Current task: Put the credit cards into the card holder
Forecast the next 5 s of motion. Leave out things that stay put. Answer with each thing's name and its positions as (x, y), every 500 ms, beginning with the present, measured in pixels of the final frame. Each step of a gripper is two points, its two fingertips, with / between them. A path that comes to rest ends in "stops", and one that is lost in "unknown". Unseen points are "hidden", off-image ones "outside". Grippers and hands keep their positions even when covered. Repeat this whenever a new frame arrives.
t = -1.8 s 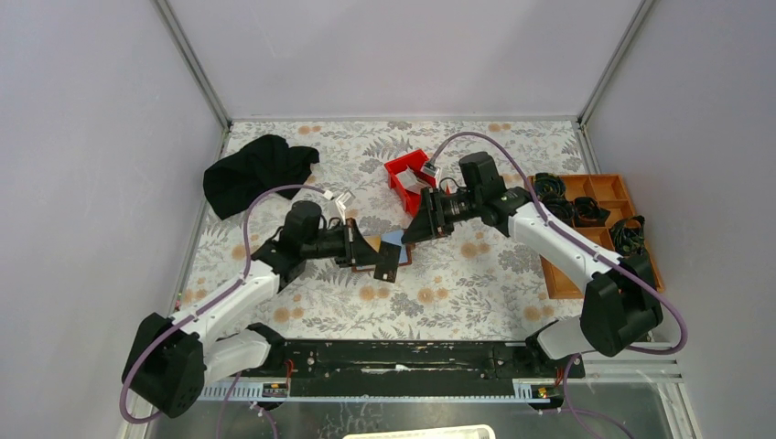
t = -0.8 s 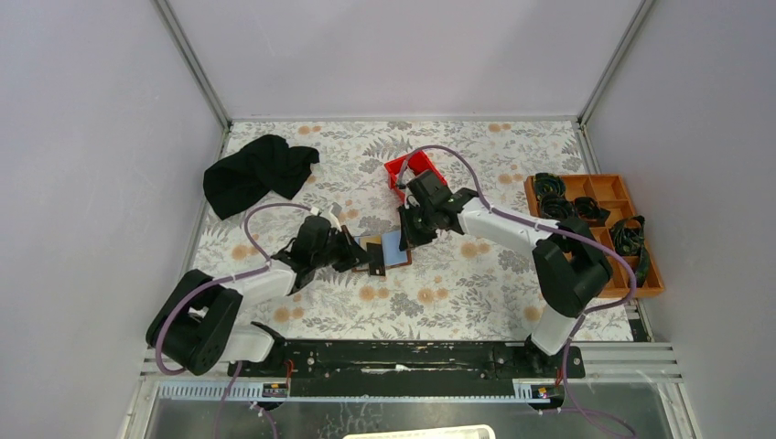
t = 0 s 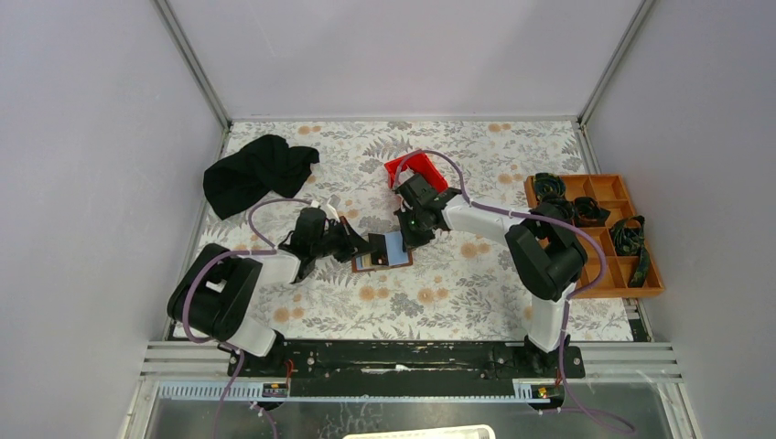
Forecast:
robot's right gripper: (405, 249)/(405, 249) (406, 250)/(406, 250) (407, 250)/(407, 250) (406, 249)/(406, 249) (406, 249)/(406, 249) (407, 250)/(407, 250) (408, 252)/(408, 252) (408, 252)/(408, 252) (413, 249)/(413, 249) (420, 244)/(420, 244) (421, 245)/(421, 245)

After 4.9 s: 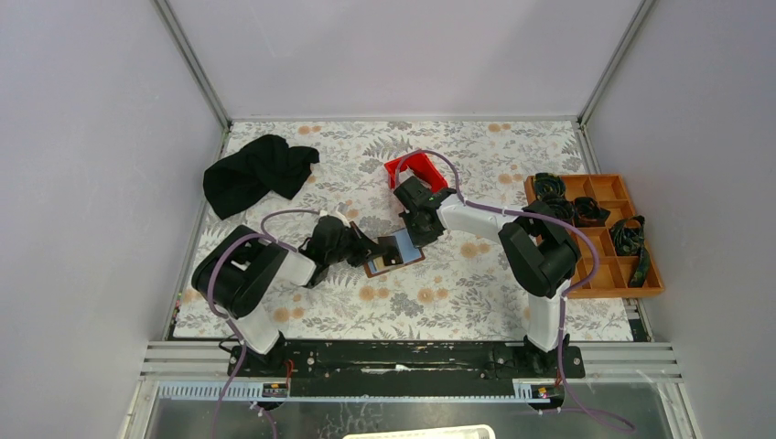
robot's left gripper: (386, 248)/(386, 248) (390, 250)/(390, 250) (387, 251)/(387, 251) (387, 253)/(387, 253) (390, 253)/(390, 253) (398, 256)/(400, 253) (387, 261)/(393, 257) (379, 263)/(386, 259) (377, 264)/(377, 264) (381, 259)/(381, 259) (384, 257)/(384, 257)

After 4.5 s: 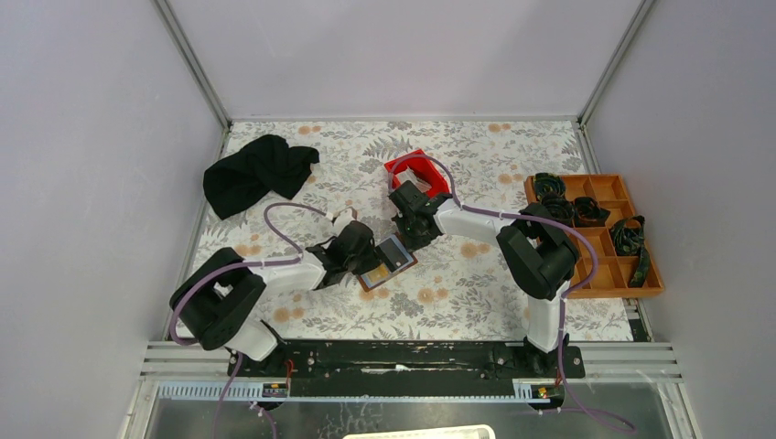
robot's left gripper: (381, 260)/(381, 260) (383, 257)/(383, 257) (385, 256)/(385, 256) (373, 246)/(382, 242) (350, 254)/(361, 248) (341, 275)/(353, 268) (341, 282)/(354, 276) (344, 280)/(356, 273) (346, 279)/(358, 272) (352, 274)/(363, 269) (355, 273)/(366, 267)
robot's right gripper: (411, 250)/(411, 250) (411, 250)/(411, 250) (411, 250)/(411, 250) (411, 252)/(415, 251) (412, 253)/(424, 248) (404, 270)/(424, 264) (402, 267)/(421, 264) (397, 262)/(414, 263) (394, 269)/(408, 272) stops

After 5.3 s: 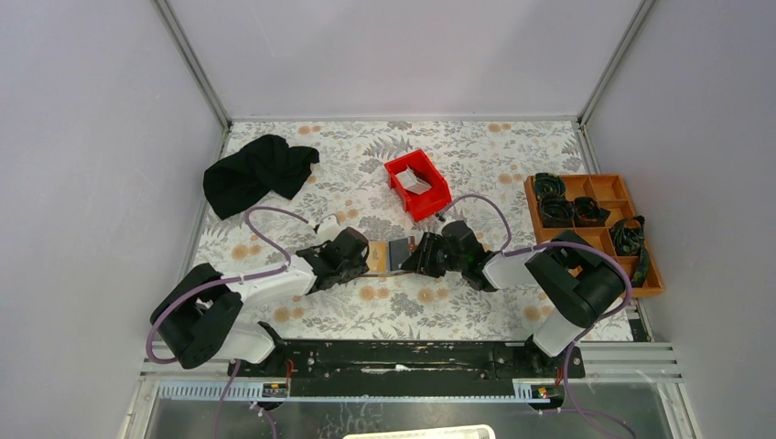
robot's left gripper: (355, 273)/(366, 268) (349, 276)/(367, 267) (356, 270)/(374, 260) (362, 268)/(378, 256) (364, 268)/(378, 257) (364, 267)/(378, 256) (372, 259)/(386, 249) (383, 255)/(398, 246) (386, 259)/(401, 250) stops

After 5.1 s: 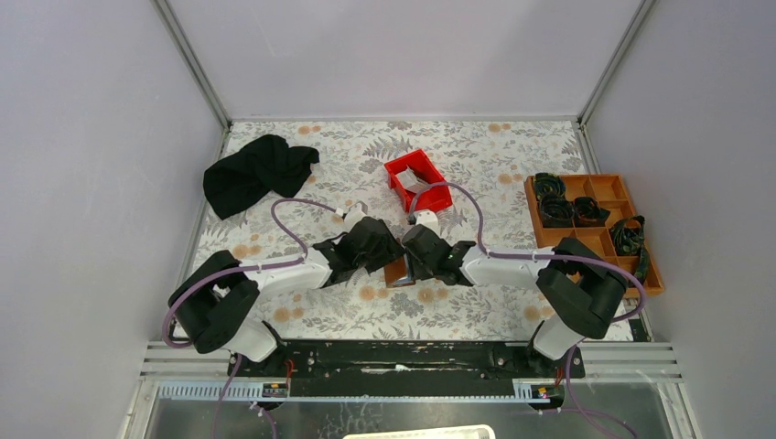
robot's left gripper: (389, 258)/(404, 250) (389, 259)/(404, 251) (391, 259)/(406, 251) (395, 256)/(411, 248) (397, 250)/(415, 241) (385, 256)/(401, 248) (380, 259)/(396, 252) (378, 265)/(393, 258) stops
robot's right gripper: (413, 268)/(424, 265) (415, 260)/(426, 256) (420, 256)/(432, 252) (422, 251)/(434, 248) (421, 253)/(433, 250) (416, 261)/(429, 257) (415, 266)/(429, 262) (414, 263)/(428, 259) (417, 258)/(426, 256) (420, 256)/(425, 255) (424, 253)/(428, 252)

